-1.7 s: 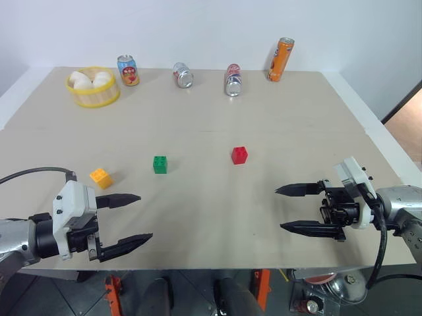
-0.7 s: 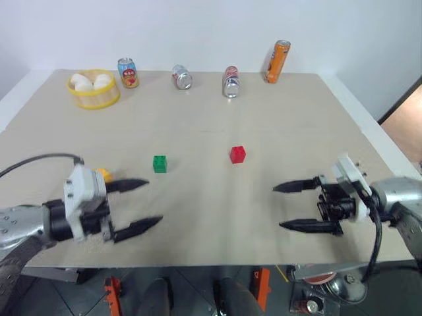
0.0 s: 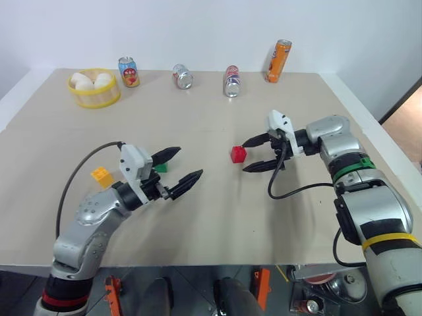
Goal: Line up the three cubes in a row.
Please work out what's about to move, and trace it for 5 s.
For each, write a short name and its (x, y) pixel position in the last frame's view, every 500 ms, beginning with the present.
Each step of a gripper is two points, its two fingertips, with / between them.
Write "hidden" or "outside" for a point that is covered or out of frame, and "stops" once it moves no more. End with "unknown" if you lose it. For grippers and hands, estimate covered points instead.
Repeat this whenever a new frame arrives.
red toy brick: (238, 155) (238, 155) (238, 155) (238, 155) (238, 155) (237, 153) (237, 151) (231, 147) (232, 167) (233, 187) (233, 199)
left gripper: (181, 148)/(203, 170) (181, 141)/(205, 161) (184, 135)/(209, 152) (180, 139)/(206, 155) (175, 137)/(200, 153) (174, 136)/(199, 152) (174, 136)/(199, 153) (175, 140)/(198, 161) (175, 156)/(192, 183) (174, 171)/(185, 204) (166, 169)/(179, 199)
right gripper: (241, 145)/(242, 170) (243, 124)/(238, 146) (244, 119)/(234, 137) (241, 117)/(224, 125) (245, 126)/(225, 125) (245, 132)/(226, 133) (242, 136)/(226, 141) (235, 143)/(220, 150) (232, 162)/(223, 173) (229, 181)/(226, 195) (226, 180)/(227, 200)

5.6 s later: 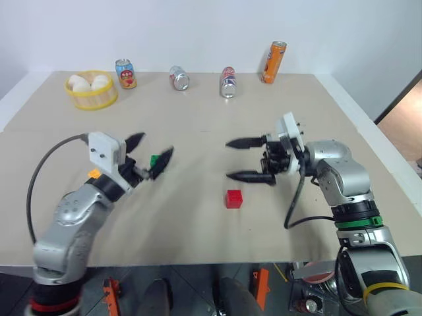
green toy brick: (160, 164) (160, 164) (160, 164) (172, 182) (186, 198) (192, 203) (190, 204) (190, 204) stops
left gripper: (145, 133)/(173, 147) (142, 153)/(169, 154) (149, 160)/(173, 159) (169, 176)/(185, 185) (188, 191)/(198, 207) (194, 195)/(202, 212) (196, 192)/(202, 216) (146, 161)/(162, 184) (96, 154)/(117, 172) (90, 169)/(109, 185) (94, 175)/(110, 186)
right gripper: (226, 145)/(226, 175) (218, 133)/(213, 161) (217, 131)/(210, 158) (225, 141)/(222, 170) (234, 156)/(235, 187) (236, 165)/(239, 197) (236, 163)/(238, 195) (220, 145)/(220, 177) (204, 136)/(204, 168) (202, 139)/(202, 172) (203, 139)/(202, 173)

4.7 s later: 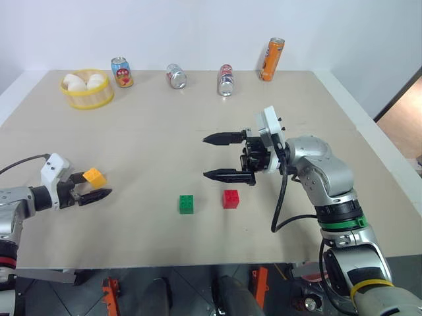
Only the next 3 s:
yellow toy brick: (95, 178) (98, 178) (141, 199) (146, 204) (145, 205) (144, 208) (144, 209)
left gripper: (94, 173)/(113, 190) (94, 176)/(109, 184) (140, 194)/(149, 210) (145, 197)/(152, 215) (148, 196)/(150, 217) (117, 166)/(130, 185) (80, 151)/(104, 166)
right gripper: (202, 140)/(202, 174) (203, 138)/(202, 172) (216, 155)/(220, 190) (220, 157)/(221, 191) (221, 156)/(222, 190) (249, 151)/(243, 179) (268, 155)/(258, 177)

